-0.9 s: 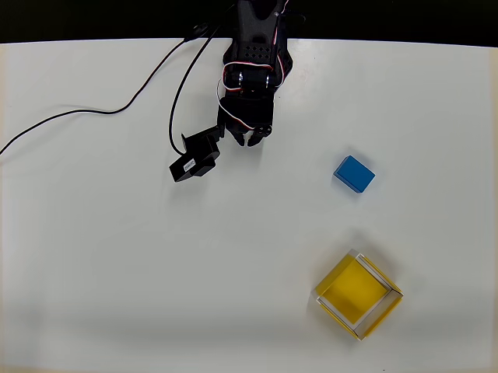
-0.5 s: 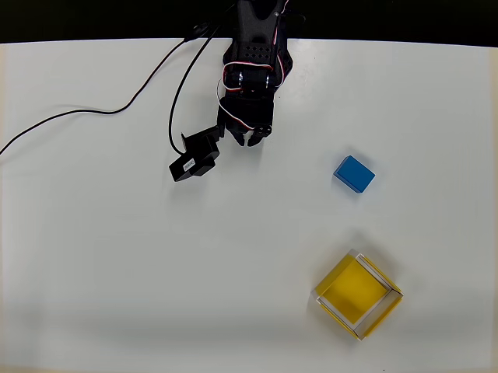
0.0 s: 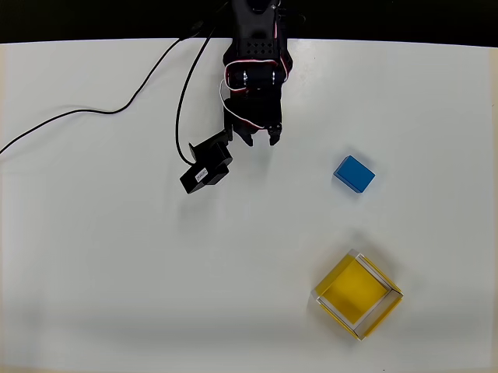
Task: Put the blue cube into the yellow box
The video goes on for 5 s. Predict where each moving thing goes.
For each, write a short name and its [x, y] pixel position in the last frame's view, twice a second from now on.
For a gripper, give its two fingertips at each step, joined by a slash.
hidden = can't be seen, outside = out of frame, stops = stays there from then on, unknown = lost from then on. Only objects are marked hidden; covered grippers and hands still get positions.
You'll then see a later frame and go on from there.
blue cube: [354, 174] [354, 174] hidden hidden hidden hidden hidden [350, 187] [349, 221] [349, 276] [350, 301]
gripper: [252, 145]/[265, 145] [291, 170]/[331, 162] [302, 197]/[348, 175] [324, 201]/[366, 175] [336, 196]/[377, 170] [343, 195]/[378, 173] [342, 188]/[371, 169] [337, 184]/[353, 173] [336, 219]/[352, 206] [338, 289]/[355, 275] [340, 312]/[357, 299]

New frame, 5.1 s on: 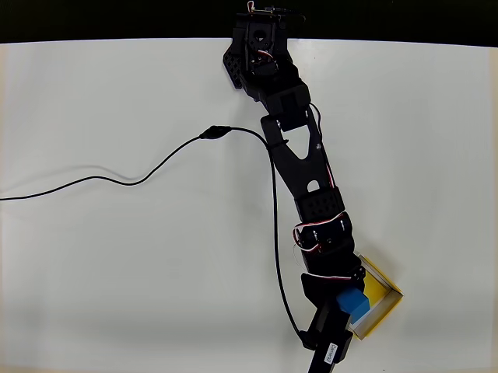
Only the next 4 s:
blue cube: [351, 305] [348, 304] [353, 299] [364, 297] stops
gripper: [340, 313]/[357, 301] [336, 311]/[354, 300] [339, 308]/[367, 294] [336, 316]/[348, 309] [228, 268]/[228, 268] [232, 213]/[232, 213] [244, 183]/[244, 183] [244, 150]/[244, 150] [245, 144]/[245, 144]

